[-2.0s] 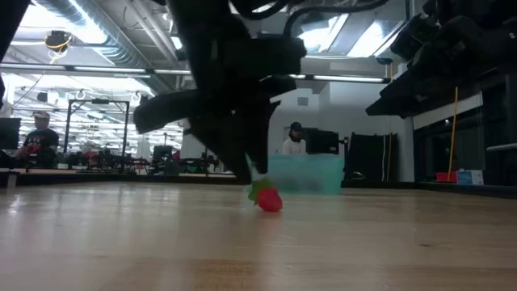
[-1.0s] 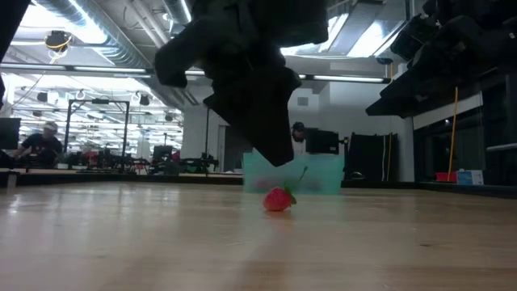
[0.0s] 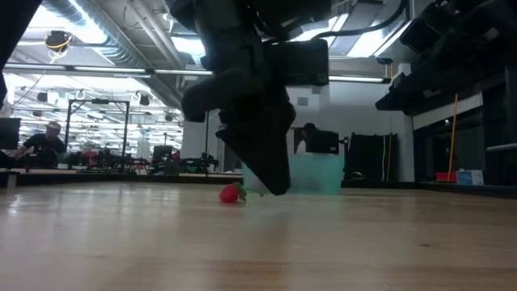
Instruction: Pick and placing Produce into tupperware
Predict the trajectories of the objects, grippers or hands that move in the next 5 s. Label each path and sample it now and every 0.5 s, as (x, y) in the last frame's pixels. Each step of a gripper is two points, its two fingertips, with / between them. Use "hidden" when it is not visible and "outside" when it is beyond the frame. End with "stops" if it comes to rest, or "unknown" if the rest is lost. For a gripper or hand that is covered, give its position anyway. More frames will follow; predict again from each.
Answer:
robot's left gripper: (284, 186)/(279, 190) (236, 187)/(231, 194) (229, 193)/(226, 197) (207, 152)/(207, 152) (215, 90)/(215, 89) (213, 112)/(213, 111) (213, 128)/(217, 120) (229, 154)/(235, 149) (226, 176)/(234, 173) (229, 173)/(237, 170) (234, 197)/(243, 197)
robot's right gripper: (399, 87)/(376, 106) (399, 87)/(376, 106) (399, 88)/(376, 106) (410, 84)/(382, 103) (414, 85)/(384, 104) (410, 79)/(381, 99) stops

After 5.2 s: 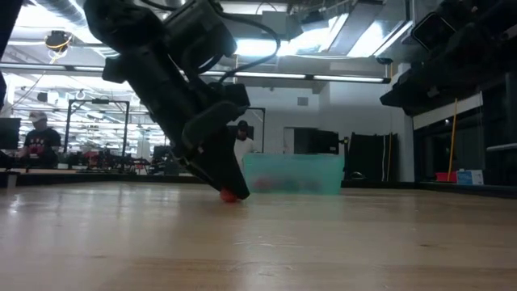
red strawberry: (231, 193) (230, 193) (228, 180) (223, 146) (216, 106) (212, 94) (216, 89) (234, 92) (254, 99) (273, 114) (278, 128)
robot's left gripper: (235, 197)/(243, 198) (231, 203)/(235, 203) (231, 197)/(233, 197) (237, 152)/(237, 150) (223, 104)/(223, 101) (214, 74)/(214, 70) (226, 80)/(225, 74) (229, 70)/(228, 63) (263, 99)/(267, 97) (276, 122)/(280, 121) (283, 133)/(287, 132)

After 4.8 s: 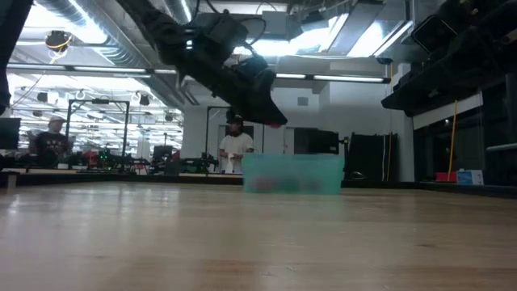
red strawberry: (275, 122) (283, 136) (282, 164) (269, 175) (259, 182) stops
robot's left gripper: (279, 124)/(283, 123) (288, 138)/(292, 136) (293, 161)/(296, 160) (285, 171)/(289, 170) (288, 168)/(295, 166) (299, 147)/(307, 141) (307, 61)/(308, 46) (268, 16)/outside (184, 10)/outside (152, 12)/outside (126, 34)/(92, 12)
robot's right gripper: (412, 84)/(383, 104) (412, 85)/(383, 105) (412, 85)/(383, 105) (412, 85)/(383, 105) (412, 85)/(383, 105) (412, 85)/(383, 105) (412, 84)/(383, 105) (413, 74)/(385, 102) (412, 47)/(380, 78) outside outside/(454, 2)

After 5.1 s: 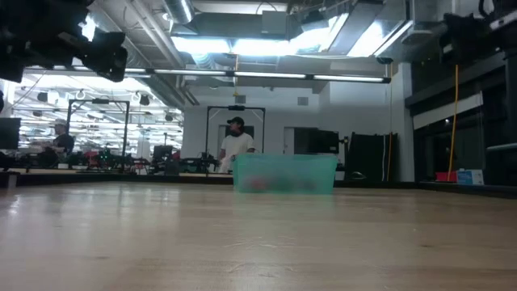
robot's left gripper: (123, 36)/(88, 15) (117, 53)/(80, 33) (134, 71)/(107, 56) (149, 86)/(133, 75) (152, 89)/(139, 77) stops
robot's right gripper: outside/(451, 12) (502, 14)/(443, 45) (457, 45)/(420, 64) (426, 72)/(403, 85) stops

